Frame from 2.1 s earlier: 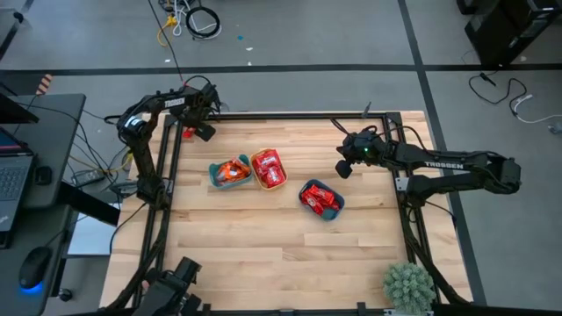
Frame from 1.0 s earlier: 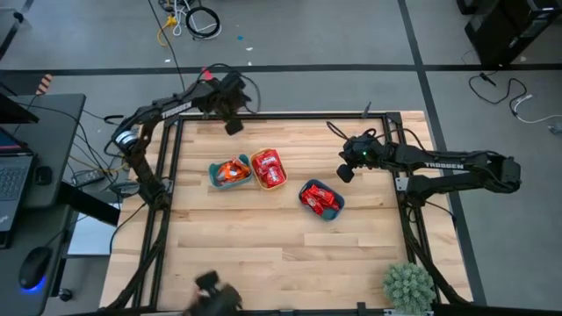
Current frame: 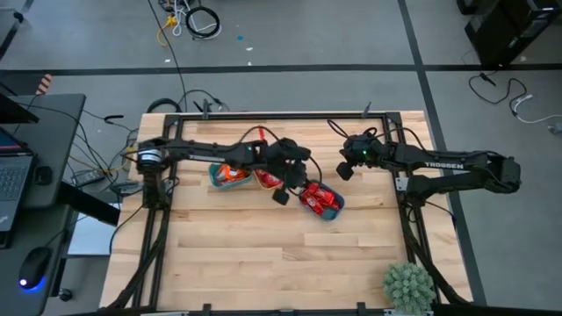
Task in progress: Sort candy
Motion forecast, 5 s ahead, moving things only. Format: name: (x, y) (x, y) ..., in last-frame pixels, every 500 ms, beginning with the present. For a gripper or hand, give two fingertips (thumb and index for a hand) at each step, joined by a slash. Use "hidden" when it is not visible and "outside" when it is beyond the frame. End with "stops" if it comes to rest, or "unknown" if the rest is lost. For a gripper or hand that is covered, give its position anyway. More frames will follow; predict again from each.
red candy packet: (306, 184) (309, 194) (311, 199) (311, 199) (311, 199) (314, 196) (317, 193) (316, 181) (312, 172) (309, 157) (306, 148)
dark blue tub of red candy: (321, 199) (321, 199) (321, 199) (321, 199) (321, 199) (324, 196) (327, 191) (325, 178) (320, 168) (315, 153) (312, 143)
robot's left gripper: (310, 183)/(309, 184) (315, 190)/(314, 192) (317, 180)/(314, 188) (302, 160)/(302, 160) (267, 147)/(267, 148) (257, 152)/(257, 152) stops
robot's right gripper: (340, 152)/(340, 152) (340, 152)/(340, 152) (339, 151)/(339, 151) (327, 170)/(327, 170) (320, 201)/(320, 201) (316, 205)/(316, 205) (323, 204)/(323, 204) (333, 209)/(333, 209) (320, 185)/(320, 185) (320, 173)/(320, 173) (312, 157)/(312, 157)

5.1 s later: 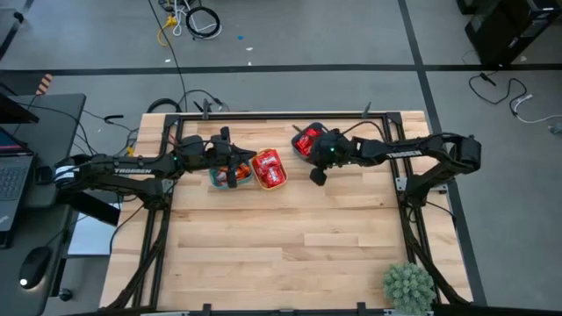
red candy packet: (306, 147) hidden hidden (310, 132) (310, 132) hidden hidden hidden hidden hidden (310, 132)
dark blue tub of red candy: (311, 141) (311, 137) (312, 129) stops
yellow tub of red candy: (269, 169) (269, 169) (269, 169) (269, 169) (268, 165) (266, 153) (266, 148) (265, 144) (265, 140) (265, 137) (265, 134)
teal tub of orange candy: (231, 173) (231, 173) (231, 173) (231, 173) (231, 173) (231, 173) (232, 168) (232, 162) (233, 157) (230, 149) (227, 140)
robot's left gripper: (256, 153)/(256, 153) (256, 154)/(256, 154) (255, 154)/(255, 154) (255, 157)/(255, 157) (255, 157)/(255, 157) (254, 164)/(254, 164) (246, 192)/(246, 192) (233, 185)/(233, 185) (240, 170)/(240, 170) (239, 157)/(239, 157) (233, 148)/(233, 148)
robot's right gripper: (308, 160)/(308, 160) (306, 158)/(306, 158) (298, 135)/(298, 135) (286, 194)/(286, 194) (282, 184)/(282, 184) (292, 149)/(292, 149) (275, 182)/(275, 182) (279, 163)/(279, 163) (285, 155)/(285, 155) (283, 162)/(283, 162) (267, 159)/(267, 159)

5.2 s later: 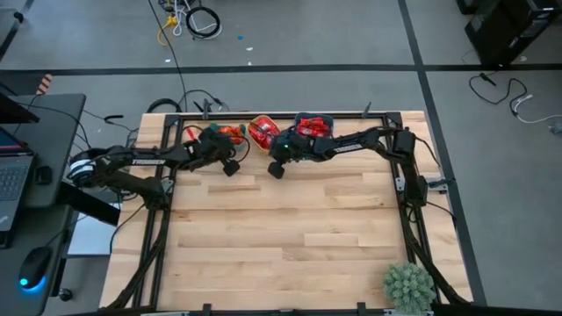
robot's left gripper: (233, 147)/(233, 147) (236, 153)/(236, 153) (236, 153)/(236, 153) (233, 144)/(233, 144) (231, 139)/(231, 139) (250, 142)/(250, 142) (253, 141)/(253, 141) (254, 138)/(254, 138) (257, 139)/(257, 139) (247, 146)/(247, 146) (226, 150)/(226, 150)
robot's right gripper: (269, 155)/(269, 155) (282, 138)/(282, 138) (280, 138)/(280, 138) (284, 131)/(284, 131) (286, 139)/(286, 139) (305, 143)/(305, 143) (328, 138)/(328, 138) (325, 130)/(325, 130) (334, 147)/(334, 147) (338, 153)/(338, 153) (341, 150)/(341, 150)

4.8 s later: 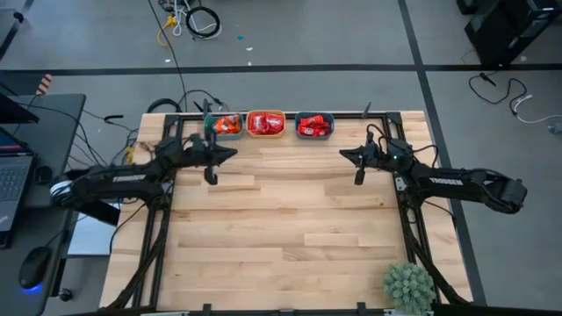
human hand: outside outside outside outside outside outside outside outside outside (27, 310)/(22, 300) (36, 294)/(34, 281)
robot's left gripper: (239, 151)/(239, 151) (224, 155)/(224, 155) (223, 150)/(223, 150) (225, 163)/(225, 163) (217, 170)/(217, 170) stops
robot's right gripper: (339, 152)/(339, 152) (343, 147)/(343, 147) (344, 150)/(344, 150) (345, 156)/(345, 156) (355, 153)/(355, 153) stops

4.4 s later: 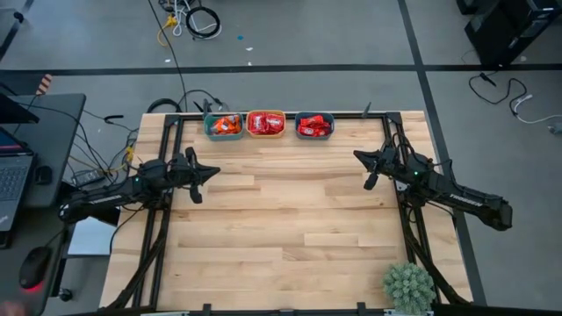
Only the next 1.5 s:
human hand: (25, 313)/(19, 304) (35, 297)/(32, 285) (44, 281)/(44, 266) (48, 275)/(50, 259)

